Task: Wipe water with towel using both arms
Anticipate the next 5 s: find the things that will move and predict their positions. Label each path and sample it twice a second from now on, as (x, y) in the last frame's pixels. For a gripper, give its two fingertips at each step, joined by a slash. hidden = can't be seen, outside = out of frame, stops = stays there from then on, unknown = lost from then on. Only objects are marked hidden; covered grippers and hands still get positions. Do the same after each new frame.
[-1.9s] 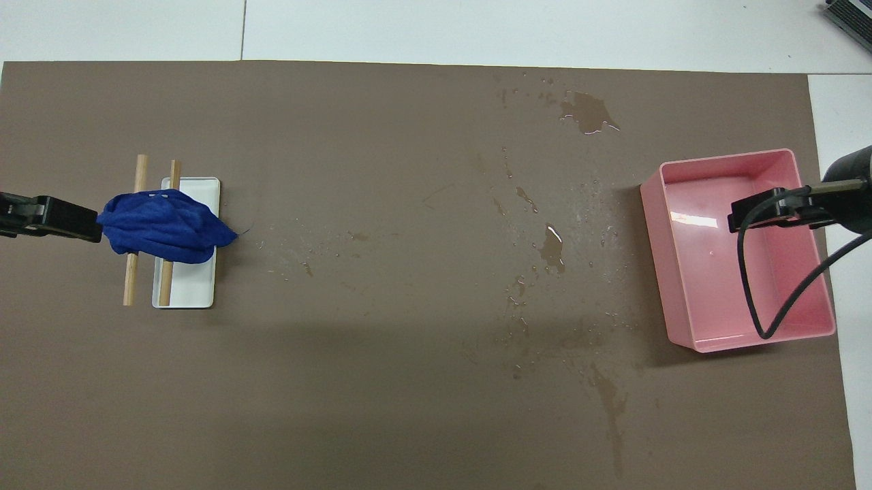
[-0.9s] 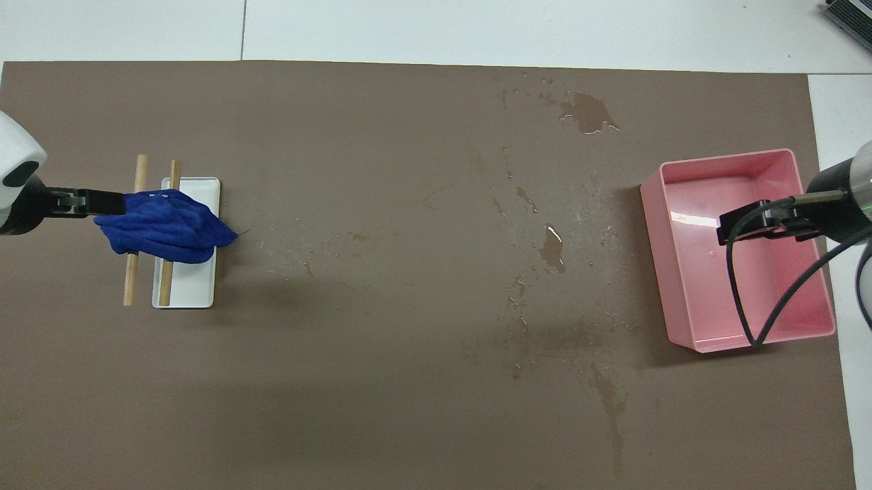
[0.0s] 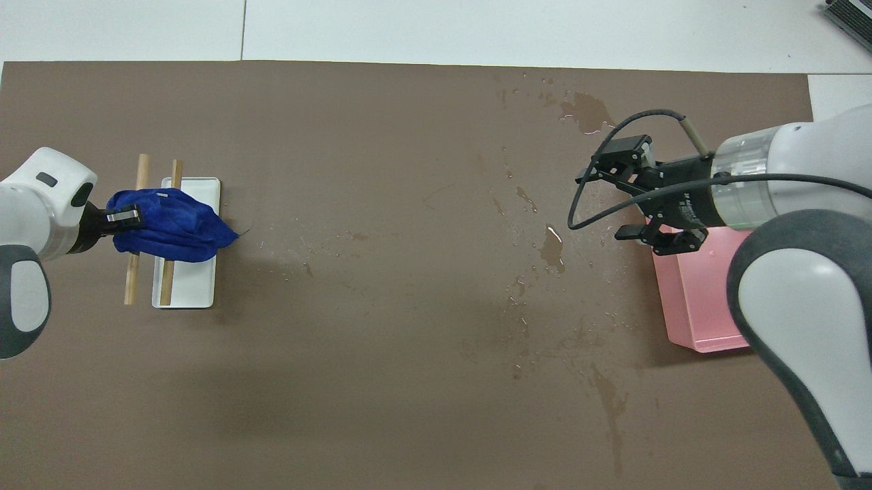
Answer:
blue towel: (170, 225) (184, 215) (276, 226) (350, 246) (372, 257) (393, 264) (463, 302) (554, 321) (628, 317) (646, 323) (578, 310)
robot's left gripper: (139, 219)/(116, 225) (134, 208)/(126, 212) (263, 209)/(259, 217) (337, 231)/(333, 239) (366, 239)/(362, 248) (372, 241)/(369, 250) (386, 243)/(379, 262) (318, 191)/(280, 240) (207, 186)/(142, 198) (142, 224)/(65, 223) (145, 225)/(69, 222)
robot's right gripper: (621, 231)/(585, 180) (504, 256)/(485, 195) (404, 277)/(400, 214) (374, 288)/(373, 228) (384, 274)/(380, 227) (400, 253)/(398, 245) (487, 302)/(482, 298) (560, 336)/(554, 335) (667, 321)/(661, 321) (627, 339)/(621, 338) (581, 307)/(576, 305)

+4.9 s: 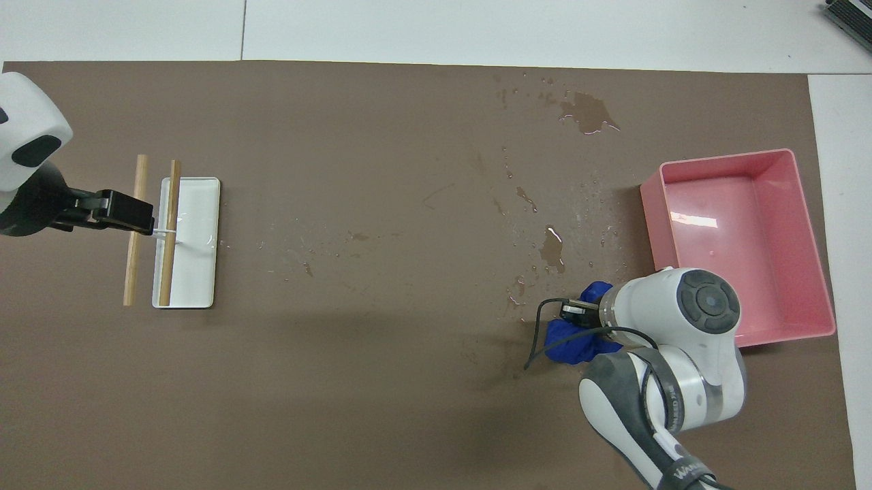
blue towel: (583, 327) (567, 270) (501, 204) (507, 146) (560, 135) (664, 129) (757, 168) (719, 207) stops
robot's right gripper: (583, 320)/(578, 319) (567, 266)/(562, 264) (494, 194)/(490, 192) (503, 139)/(498, 138) (564, 133)/(559, 134) (666, 126)/(659, 128) (778, 161)/(767, 165) (821, 161)/(761, 180) (845, 227)/(763, 239) (858, 277)/(774, 288) (836, 280)/(757, 292)

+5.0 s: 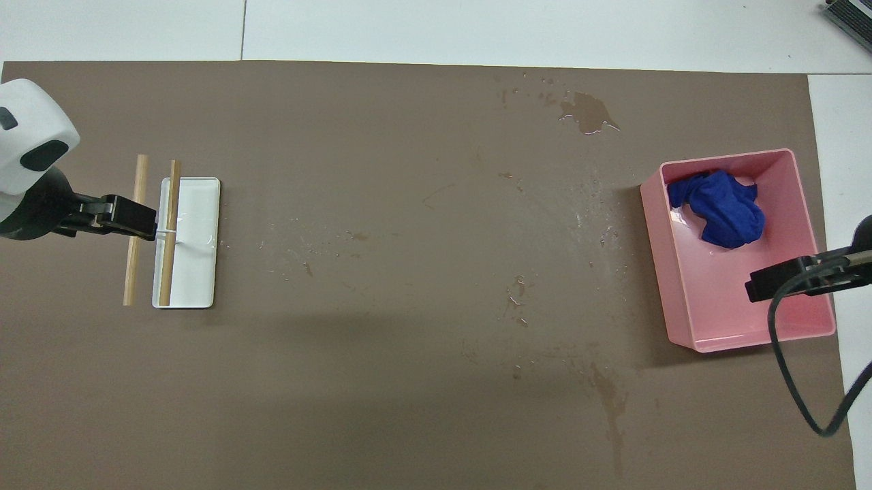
robot's right gripper: (836, 280)/(757, 292) (831, 271)/(751, 284) (831, 274)/(752, 287) (833, 298)/(753, 310) (840, 253)/(761, 267) (843, 216)/(762, 231) (835, 214)/(756, 230) (834, 215)/(754, 231) (830, 220)/(751, 235) (825, 221)/(747, 235) (822, 221)/(744, 236)

